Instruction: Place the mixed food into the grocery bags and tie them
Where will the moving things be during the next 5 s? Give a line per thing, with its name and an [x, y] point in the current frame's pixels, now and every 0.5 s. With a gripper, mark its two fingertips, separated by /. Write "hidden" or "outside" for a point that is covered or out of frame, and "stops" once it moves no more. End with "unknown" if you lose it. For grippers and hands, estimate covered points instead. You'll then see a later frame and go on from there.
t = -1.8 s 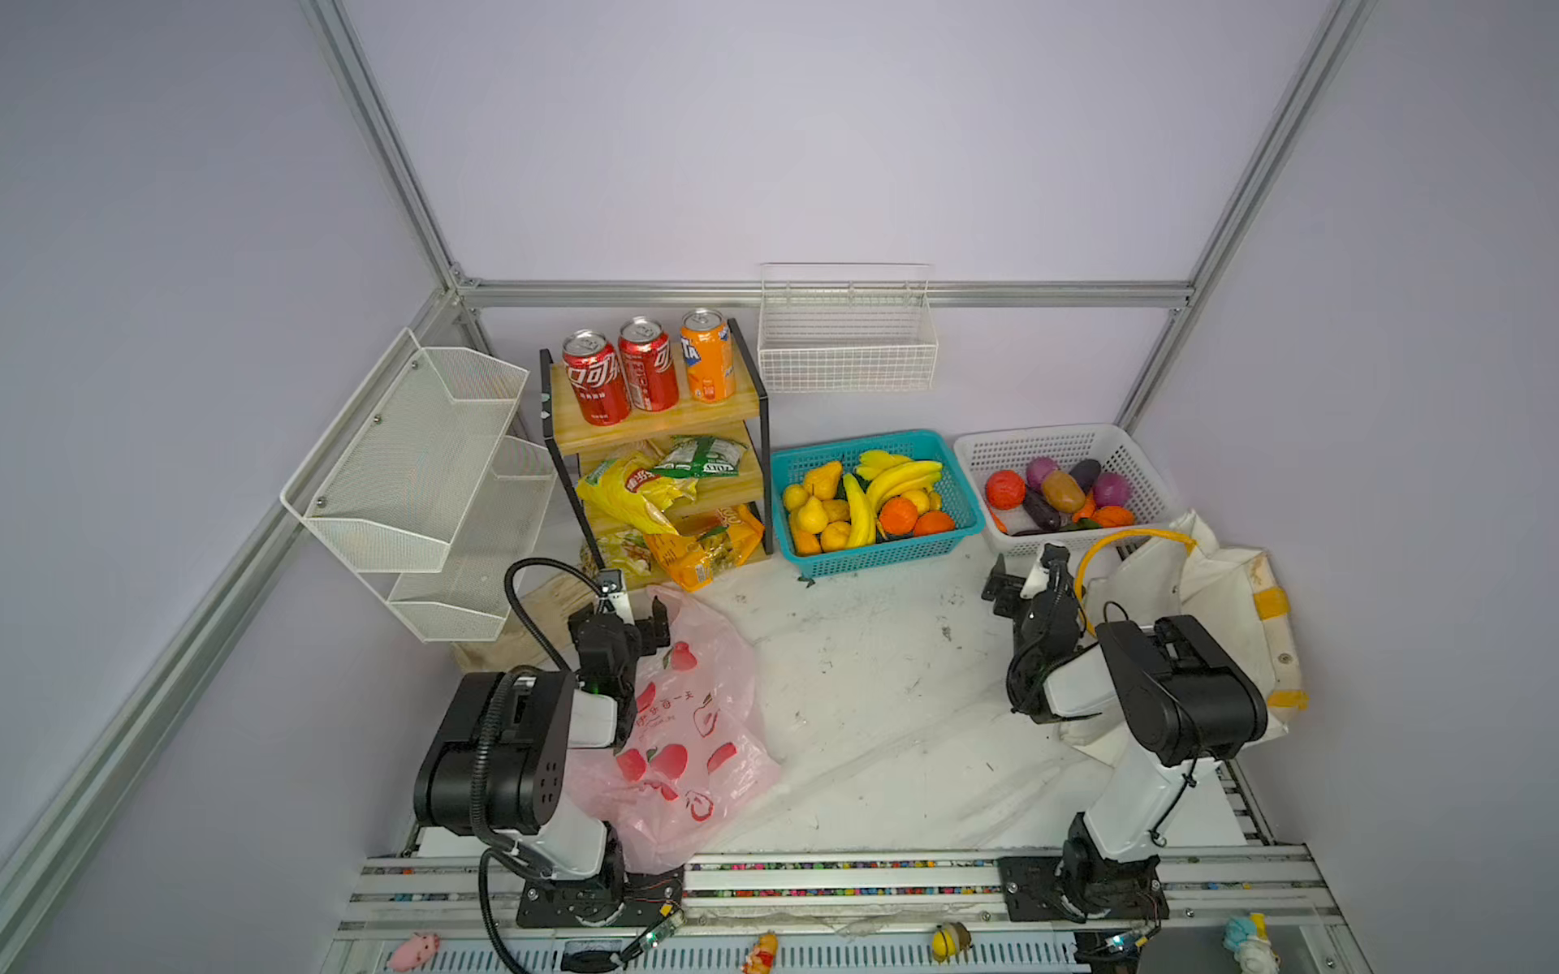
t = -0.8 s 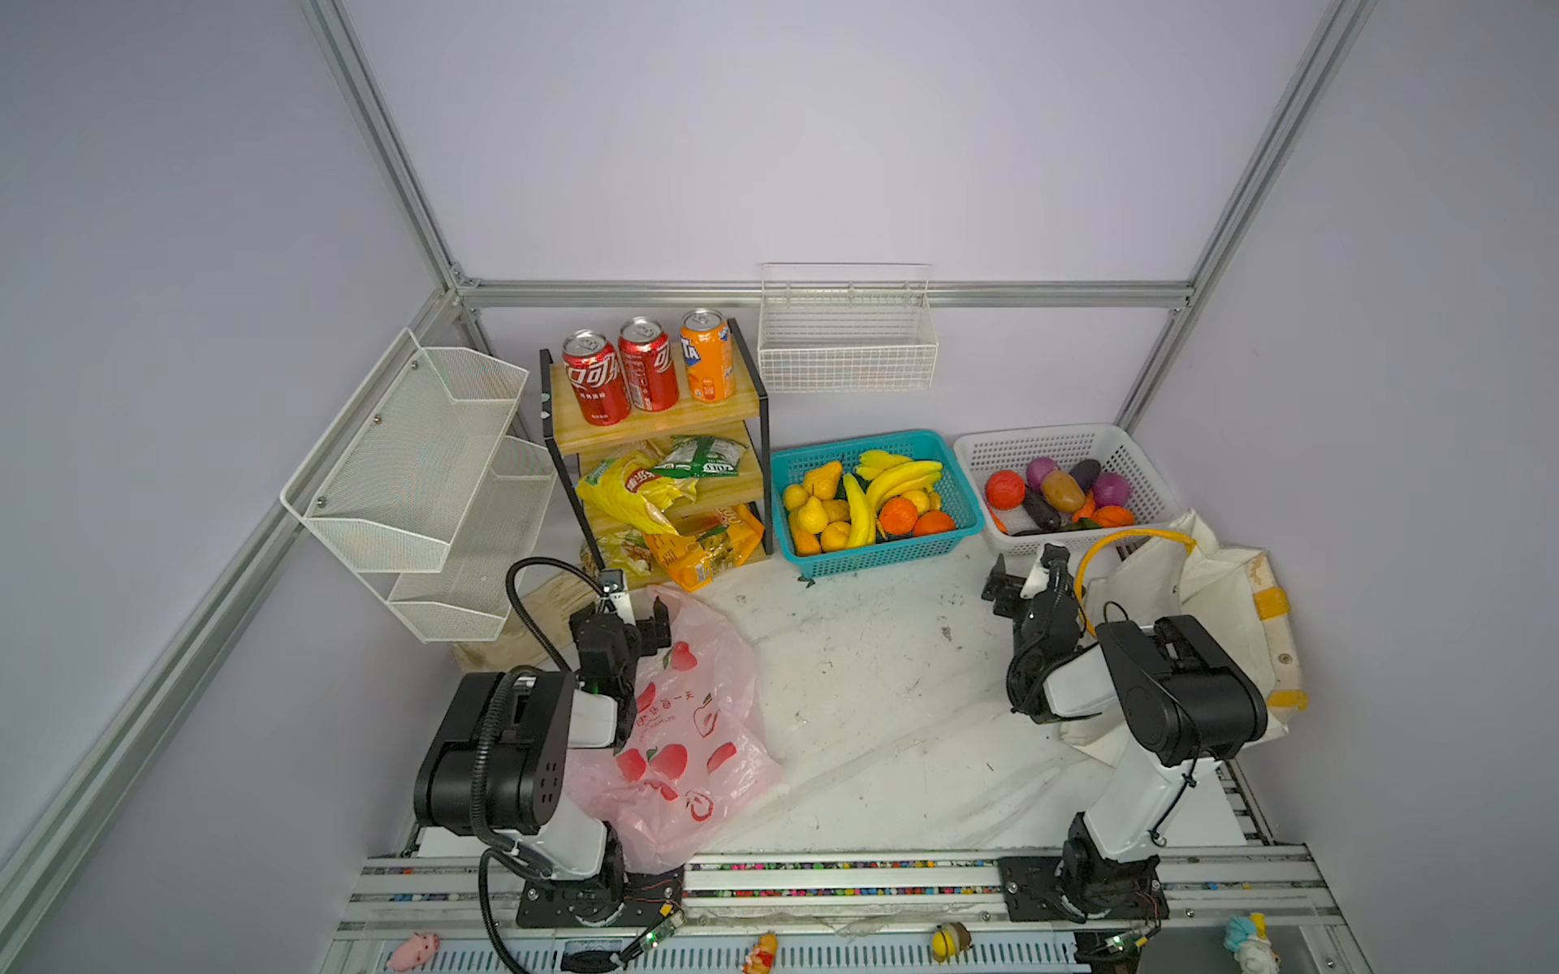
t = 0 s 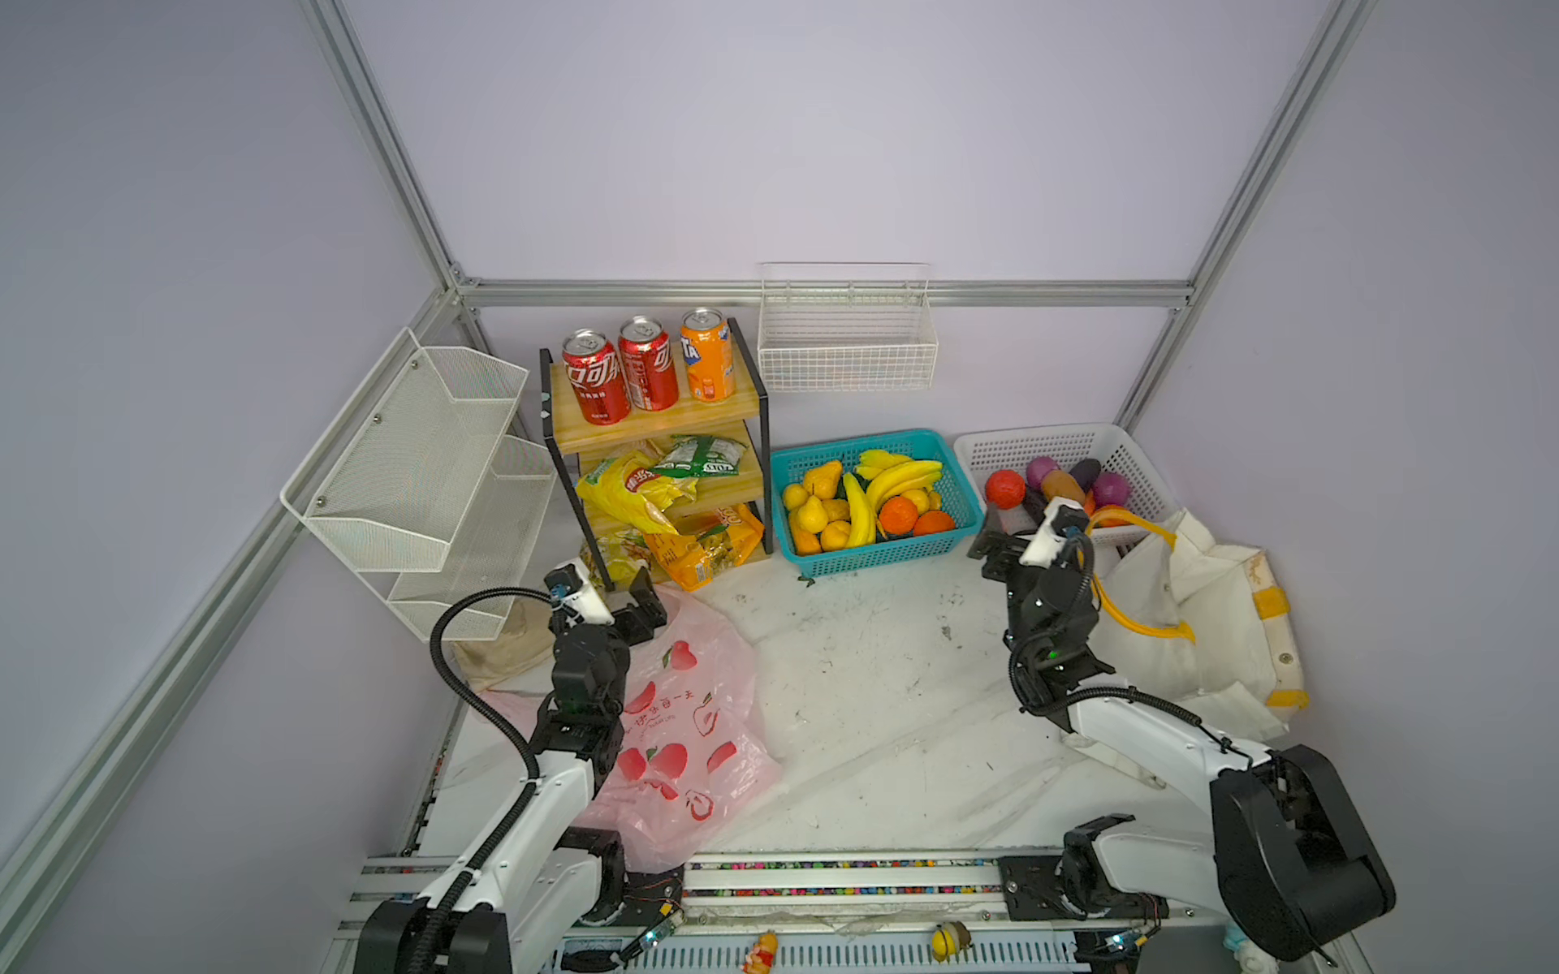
white tote bag with yellow handles: [1186, 643] [1177, 649] [1167, 653] [1166, 654] [1167, 655] [1062, 630] [953, 639] [914, 643] stops
robot's left gripper: [588, 590]/[645, 571] [766, 570]/[814, 576] [773, 596]/[822, 607] [776, 589]/[824, 603] [778, 594]/[827, 610] [771, 587]/[822, 605] [738, 575]/[797, 588] [637, 546]/[694, 534] [639, 549]/[704, 548] [533, 407]/[613, 396] [556, 381]/[622, 370]
robot's right gripper: [995, 506]/[1058, 521] [1105, 460]/[1178, 487] [953, 468]/[1009, 468] [1151, 468]/[1217, 497] [1130, 543]/[1156, 555] [1041, 551]/[1045, 551] [847, 599]/[850, 598] [797, 614]/[812, 604] [811, 536]/[859, 505] [801, 530]/[850, 506] [797, 532]/[845, 506]

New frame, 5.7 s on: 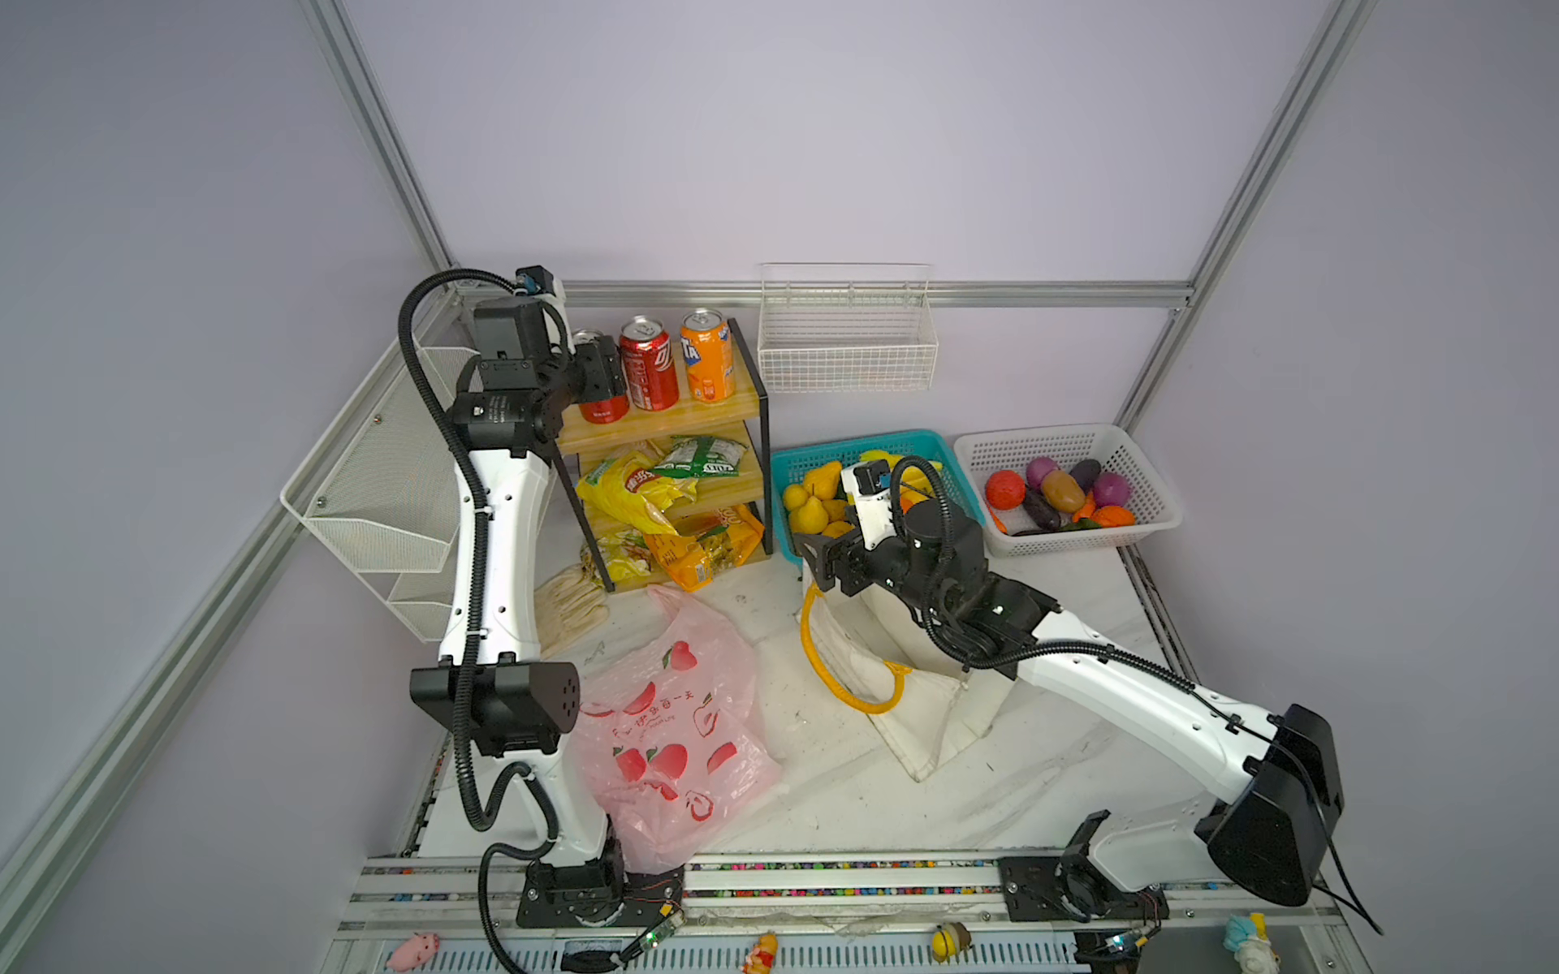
white tote bag with yellow handles: [909, 650] [909, 650] [910, 647] [913, 643] [913, 643] [913, 643] [913, 643] [911, 642] [896, 639] [881, 643] [869, 648]
red cola can: [597, 377] [595, 376] [632, 389] [739, 445] [886, 568] [883, 573] [877, 580] [865, 587] [855, 577] [853, 579] [864, 600]
robot's left gripper: [562, 359]/[618, 352] [569, 359]/[620, 354] [554, 345]/[602, 337] [738, 410]/[788, 419] [886, 542]/[924, 560] [875, 547]/[914, 561] [868, 551]/[908, 565] [857, 563]/[897, 576] [842, 549]/[883, 559] [834, 543]/[876, 552] [851, 580]/[891, 589]
robot's right gripper: [797, 536]/[844, 511] [795, 539]/[843, 513] [811, 534]/[859, 513] [930, 500]/[981, 501] [944, 564]/[992, 566] [932, 570]/[973, 567] [905, 559]/[947, 544] [903, 549]/[911, 546] [892, 554]/[895, 555] [893, 553]/[896, 556] [905, 567]/[907, 570]

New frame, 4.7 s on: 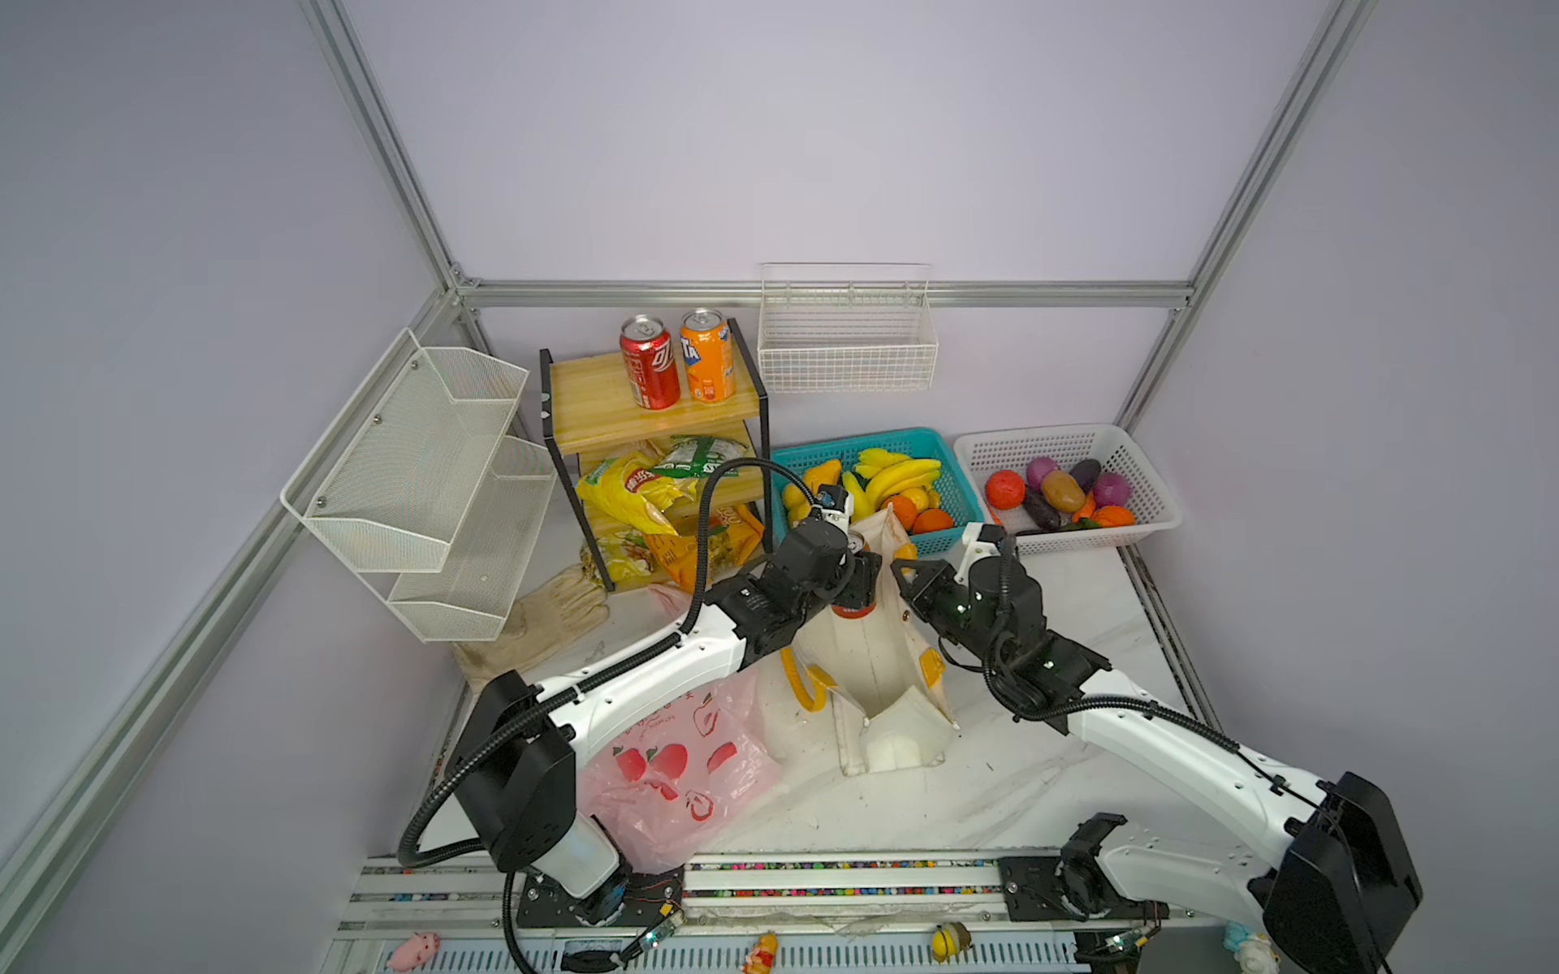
red cola can: [853, 580] [872, 614] [882, 619] [893, 625] stops
robot's left gripper: [838, 552]/[879, 560] [857, 587]/[897, 595] [874, 590]/[912, 598] [884, 601]/[919, 613] [891, 594]/[927, 606] [889, 585]/[939, 603] [884, 566]/[937, 587] [878, 534]/[935, 554] [772, 479]/[836, 489] [635, 442]/[709, 443] [611, 374]/[681, 372]
robot's right gripper: [896, 562]/[898, 564] [909, 570]/[910, 572] [939, 581]/[940, 583] [936, 582]/[938, 584] [938, 581]/[940, 583] [940, 580]/[942, 582] [943, 580]/[945, 582] [941, 581]/[944, 582] [922, 551]/[960, 570] [932, 492]/[981, 500] [922, 496]/[972, 499]

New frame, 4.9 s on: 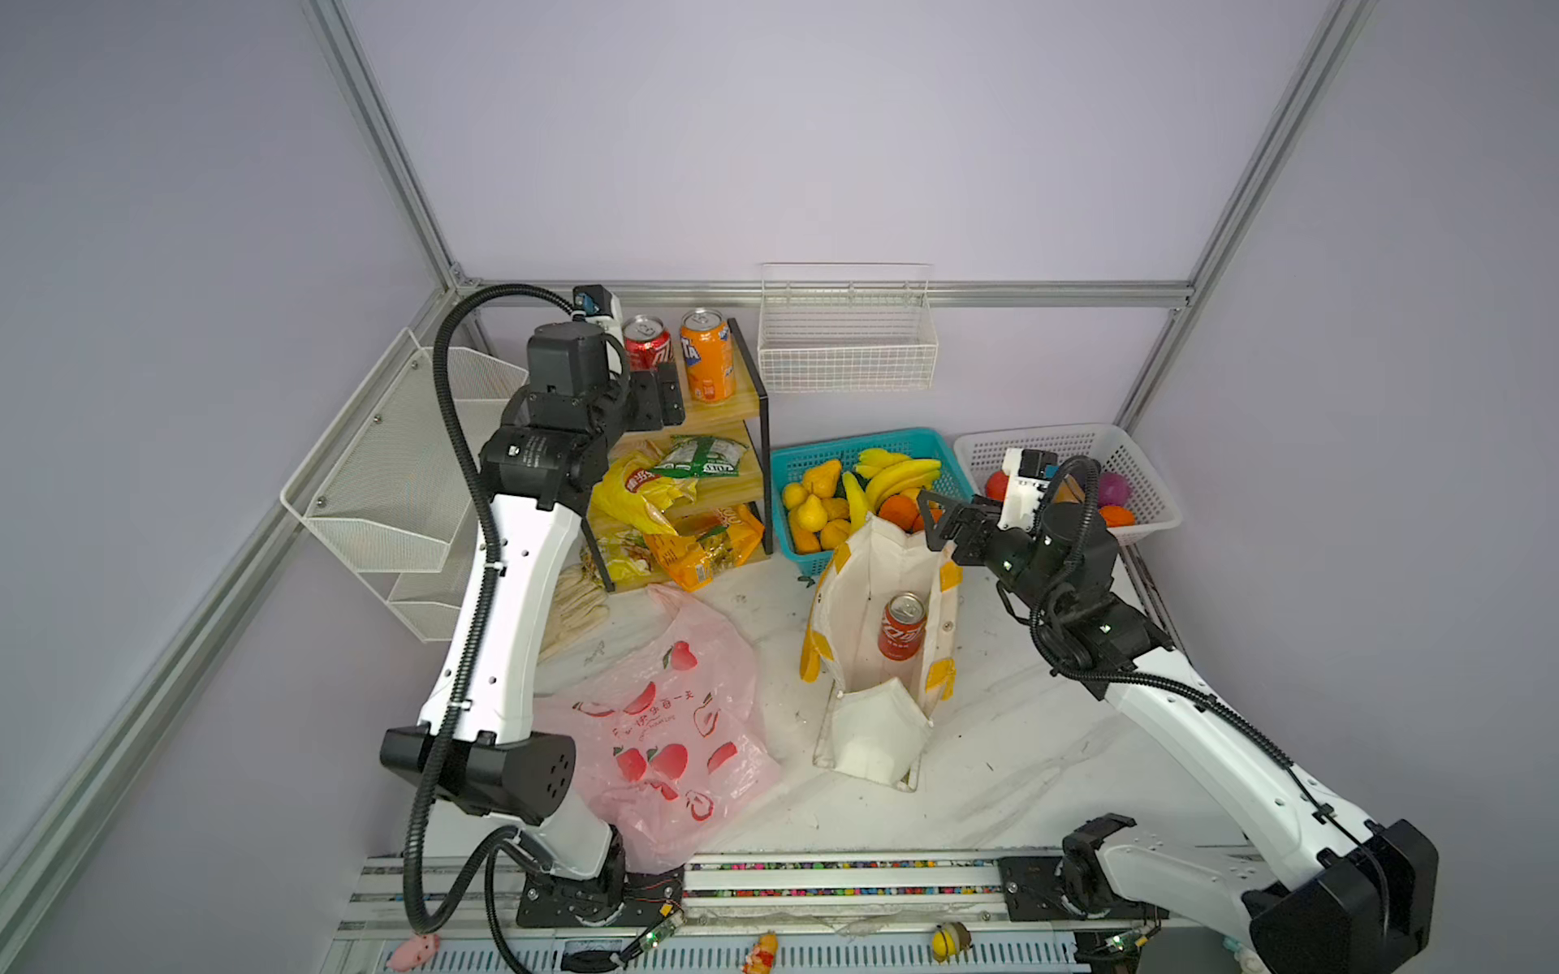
red cola can: [650, 363] [650, 363] [650, 363] [646, 365] [650, 375] [728, 435] [862, 564] [892, 600] [891, 635] [887, 642] [881, 648]
robot's left gripper: [604, 378]/[676, 375] [617, 372]/[682, 370] [619, 358]/[680, 356] [631, 343]/[677, 346] [610, 356]/[657, 355] [705, 402]/[758, 412] [859, 546]/[900, 565] [885, 579]/[924, 598] [886, 612]/[924, 631] [887, 613]/[924, 630] [880, 623]/[917, 640]
robot's right gripper: [921, 495]/[972, 498] [921, 505]/[973, 507] [920, 515]/[972, 517] [918, 529]/[969, 531] [921, 534]/[973, 537] [927, 522]/[984, 522] [926, 552]/[970, 551] [938, 557]/[951, 557] stops

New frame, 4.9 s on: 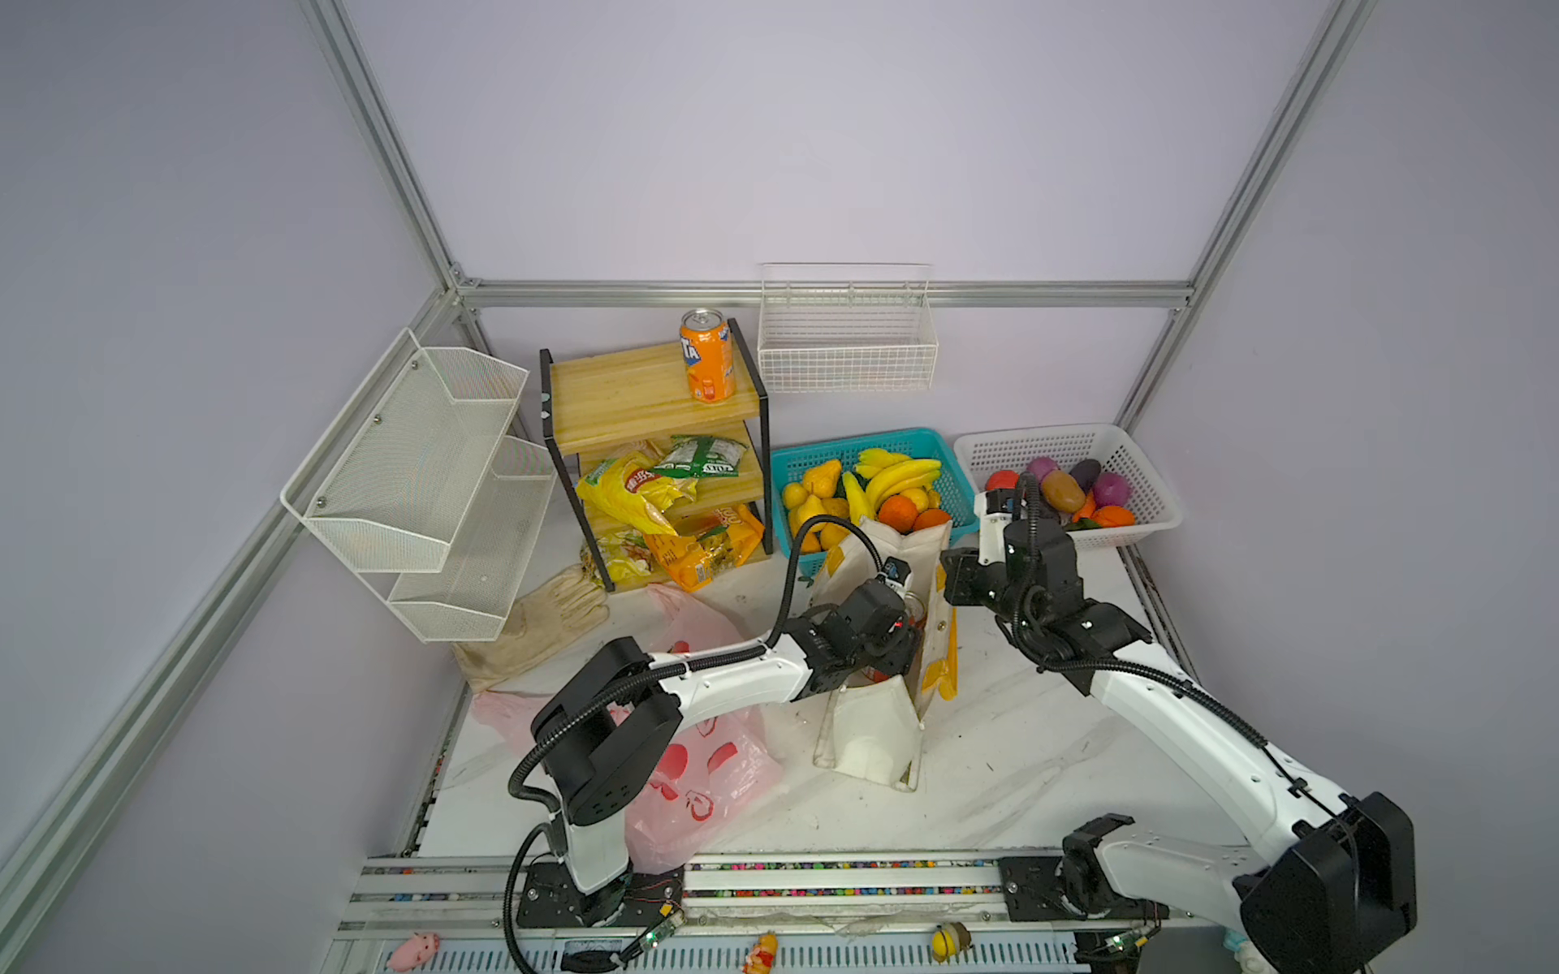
robot's left gripper: [881, 621]/[918, 638] [882, 622]/[918, 640] [886, 625]/[921, 643] [891, 618]/[925, 637] [888, 610]/[933, 633] [889, 583]/[941, 609] [873, 552]/[928, 578] [790, 539]/[849, 553] [813, 587]/[859, 598] [837, 610]/[839, 611] [835, 587]/[837, 588]

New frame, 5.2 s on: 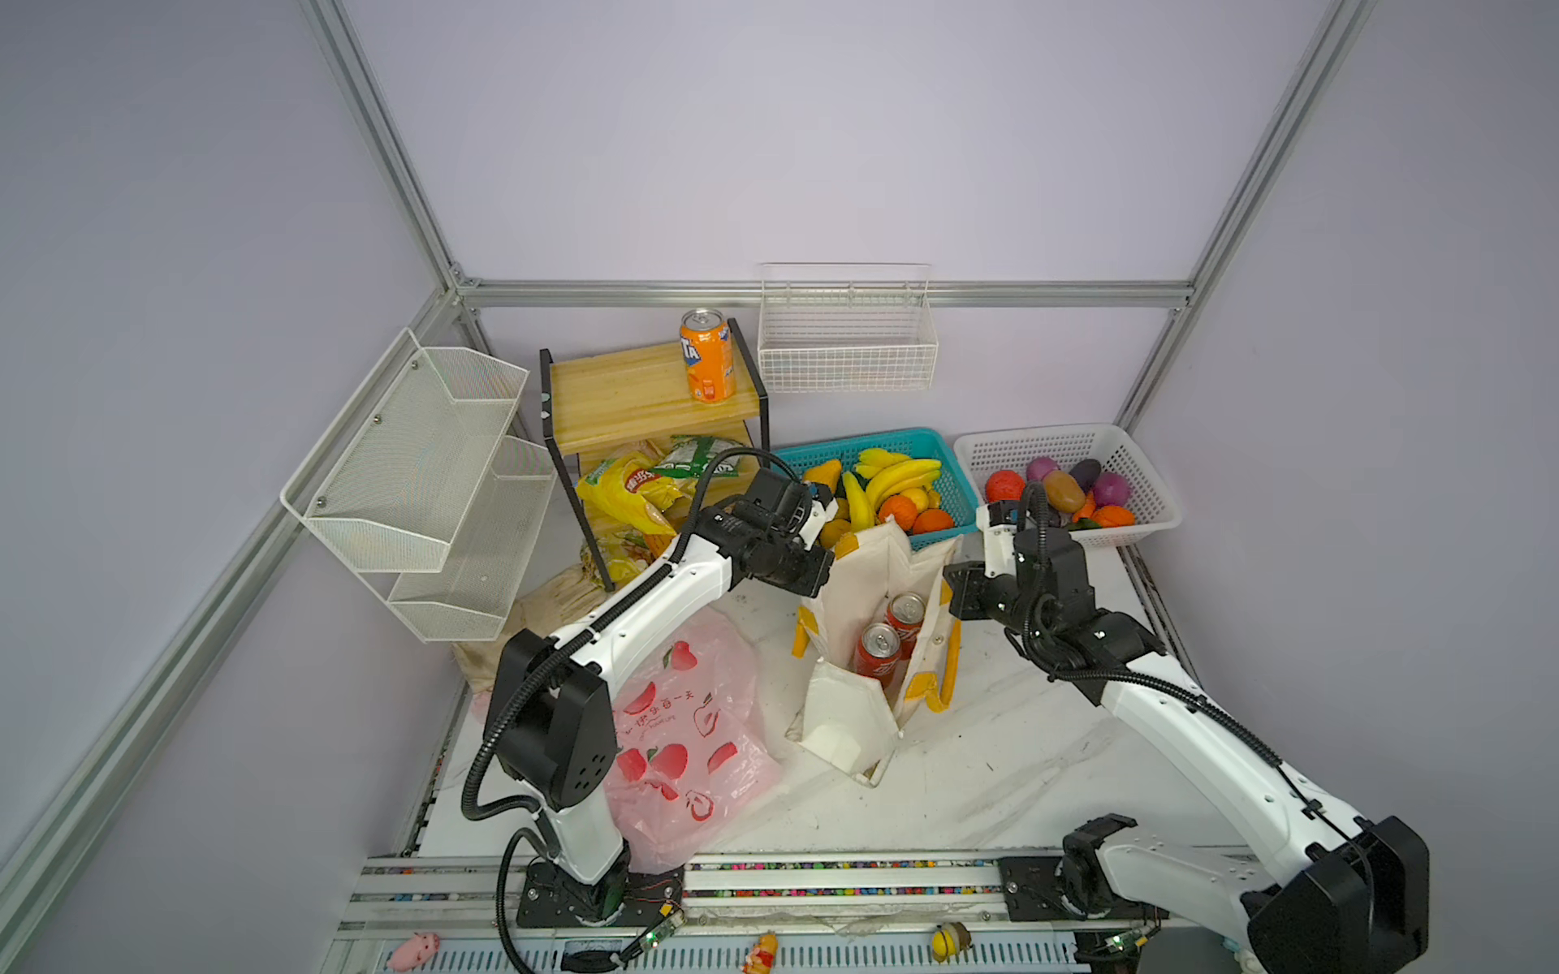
pink plastic bag: [650, 728] [650, 728] [650, 728] [650, 728] [653, 733] [658, 740] [705, 670] [752, 601] [799, 531] [781, 563] [794, 545]
robot's left gripper: [825, 577]/[827, 577] [819, 573]/[824, 575] [777, 533]/[819, 546] [681, 617]/[732, 610] [711, 646]/[743, 643] [724, 645]/[726, 645] [748, 608]/[749, 609] [759, 567]/[760, 569] [820, 489]/[820, 492] [801, 512]/[802, 515] [808, 508]/[809, 511]
robot's right gripper: [945, 571]/[947, 571] [934, 561]/[937, 561] [926, 563]/[955, 562] [934, 539]/[985, 537] [932, 542]/[982, 538] [939, 537]/[990, 533] [918, 513]/[965, 507] [910, 493]/[956, 487] [934, 475]/[984, 474] [883, 512]/[905, 524] [860, 502]/[868, 529]

